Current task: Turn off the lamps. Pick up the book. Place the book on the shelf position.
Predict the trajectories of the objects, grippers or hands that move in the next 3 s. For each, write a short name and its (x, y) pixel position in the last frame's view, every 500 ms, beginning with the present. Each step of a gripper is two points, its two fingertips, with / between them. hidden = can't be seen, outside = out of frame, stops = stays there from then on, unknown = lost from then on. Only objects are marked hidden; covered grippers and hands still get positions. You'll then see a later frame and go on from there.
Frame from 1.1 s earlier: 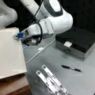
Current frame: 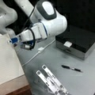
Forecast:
gripper: (8, 43)/(7, 43) (8, 42)/(6, 43) (8, 38)/(9, 39) (15, 29)/(18, 30) (29, 27)/(33, 27) (40, 33)/(46, 29) (46, 40)/(53, 33)

